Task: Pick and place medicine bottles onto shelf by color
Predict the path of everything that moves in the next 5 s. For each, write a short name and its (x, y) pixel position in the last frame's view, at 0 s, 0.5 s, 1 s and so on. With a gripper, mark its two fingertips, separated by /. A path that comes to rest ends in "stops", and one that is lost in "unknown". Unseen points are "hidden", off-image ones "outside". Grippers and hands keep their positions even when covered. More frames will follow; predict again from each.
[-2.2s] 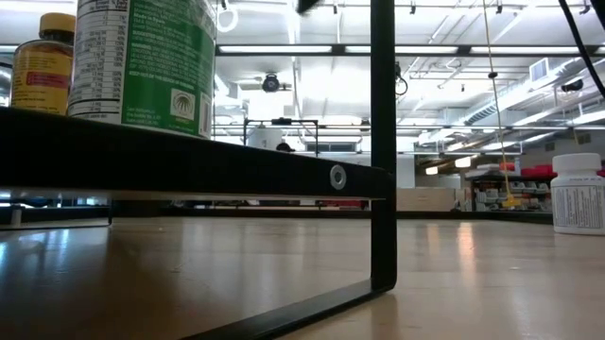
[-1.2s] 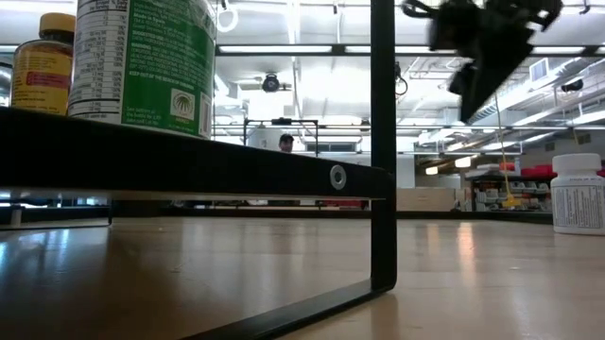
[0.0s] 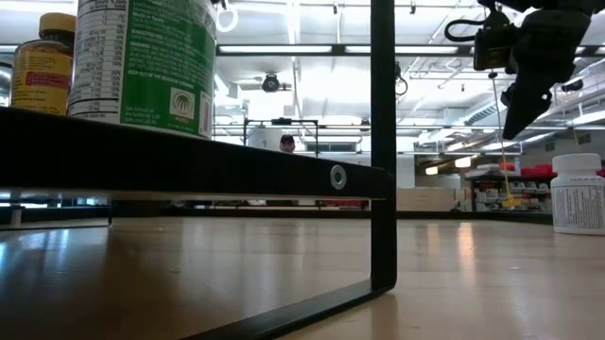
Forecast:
large green-labeled bottle: (144, 51) (144, 51) (148, 52) (135, 44) (110, 47) (85, 49) (86, 62) (119, 74) (123, 78) (117, 80) (111, 79)
robot's left gripper: (211, 25)/outside (201, 23)/outside (204, 57)/outside (187, 37)/outside (149, 51)/outside (127, 75)/(77, 24) (132, 84)/(84, 47) (159, 93)/(127, 69) (161, 91)/(127, 65) (159, 75)/(110, 32) (169, 64)/(121, 10)

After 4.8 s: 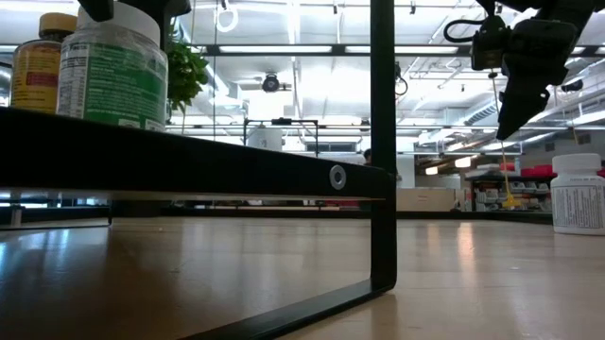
large green-labeled bottle: (114, 81) (106, 76) (98, 70) stops
white medicine bottle: (579, 195) (579, 195) (579, 195) (579, 195) (579, 195) (573, 195) (570, 195) (532, 184) (481, 178) (396, 176) (361, 184)
robot's left gripper: (163, 71)/(114, 25) (170, 57)/outside (204, 42)/outside (280, 2)/outside outside outside outside outside outside outside outside
robot's right gripper: (501, 125)/(500, 140) (500, 125)/(501, 140) (522, 138)/(532, 150) (548, 144)/(573, 154) (575, 170)/outside (565, 178)/(598, 175) (565, 178)/(590, 175) (547, 174)/(567, 175) (485, 145)/(500, 155) (377, 135)/(390, 145) (355, 164)/(376, 172)

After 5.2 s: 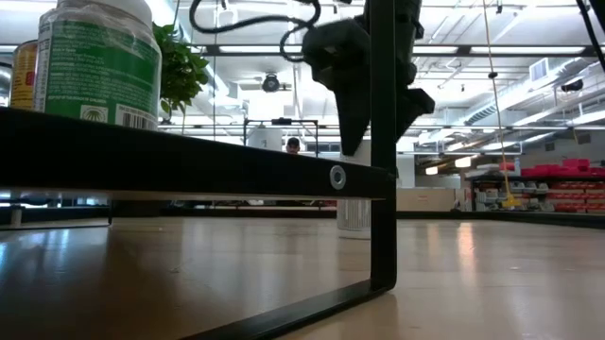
white medicine bottle: (365, 190) (362, 190) (362, 190) (362, 190) (362, 190) (362, 190) (362, 190) (362, 189) (352, 175) (328, 142) (266, 54)
robot's left gripper: outside outside outside outside outside (360, 72)/(346, 50) (359, 152)/(347, 140) (371, 155)/(357, 142) (360, 166)/(349, 157) (335, 159)/(320, 147) (298, 29)/outside
robot's right gripper: (349, 156)/(375, 166) (323, 92)/(360, 115) (398, 90)/(439, 104) (556, 48)/outside outside outside outside outside outside outside outside

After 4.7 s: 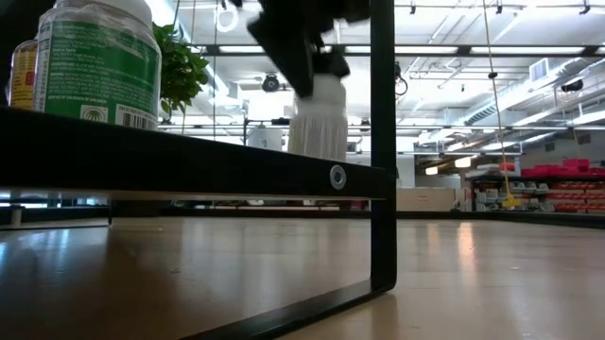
white medicine bottle: (319, 128) (232, 4) (112, 0) hidden hidden hidden hidden hidden hidden hidden hidden
robot's left gripper: (325, 119)/(308, 101) outside outside outside outside outside outside outside outside outside outside

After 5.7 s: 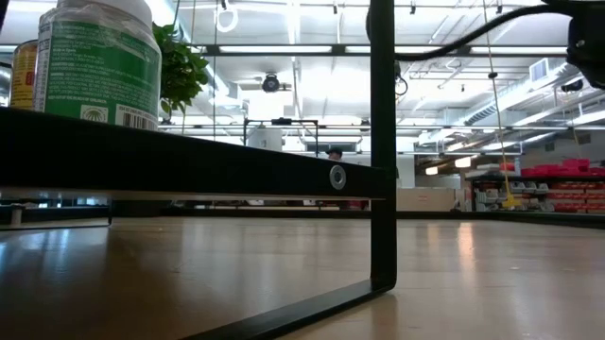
orange pill bottle: hidden hidden (486, 188) (366, 187) (316, 197) (288, 203) stops
robot's left gripper: outside outside outside outside outside outside outside outside outside outside (302, 64)/(299, 37)
robot's right gripper: outside outside (483, 172)/(511, 183) (358, 172)/(384, 186) (304, 181)/(328, 188) (280, 189)/(309, 196) (274, 165)/(315, 177) (341, 147)/(356, 143) (341, 46)/(358, 56) (422, 39)/(425, 61) (490, 55)/(486, 80)

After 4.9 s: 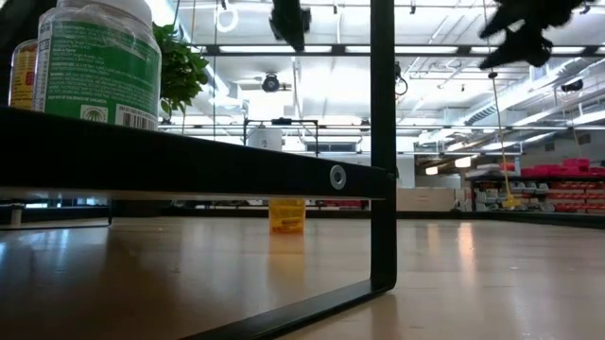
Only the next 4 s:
robot's left gripper: (299, 52)/(295, 25) (302, 114)/(296, 90) (302, 136)/(297, 117) (298, 150)/(292, 132) (294, 176)/(288, 161) (292, 169)/(285, 149) (301, 171)/(292, 155) (313, 174)/(309, 162) (287, 195)/(282, 189)
robot's right gripper: (478, 40)/(478, 69) (498, 99)/(488, 112) (465, 69)/(460, 91) (493, 104)/(486, 136) (488, 73)/(479, 111) (493, 84)/(484, 120) (493, 97)/(486, 132) stops

